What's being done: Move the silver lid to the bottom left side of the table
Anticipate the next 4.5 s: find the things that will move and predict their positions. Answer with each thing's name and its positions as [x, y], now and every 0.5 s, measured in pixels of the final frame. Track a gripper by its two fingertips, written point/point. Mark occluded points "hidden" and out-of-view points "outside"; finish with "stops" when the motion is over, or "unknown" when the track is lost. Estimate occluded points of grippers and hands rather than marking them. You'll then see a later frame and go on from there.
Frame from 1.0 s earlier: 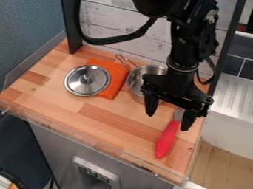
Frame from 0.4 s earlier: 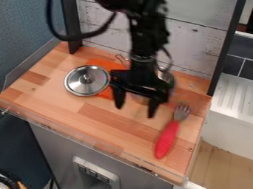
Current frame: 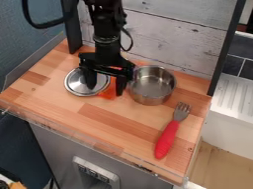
silver lid: [87, 80] [87, 81] [87, 81] [86, 81] [85, 82] [84, 82] [56, 81] [35, 91] [30, 94] [30, 94]
black robot gripper: [91, 89]/[119, 95] [88, 84]/[113, 89] [84, 79]/[107, 83] [82, 80]/[101, 82] [80, 80]/[94, 82] [78, 81]/[88, 81] [48, 80]/[59, 79] [27, 91]/[38, 90] [21, 94]/[35, 93] [16, 76]/[43, 77]

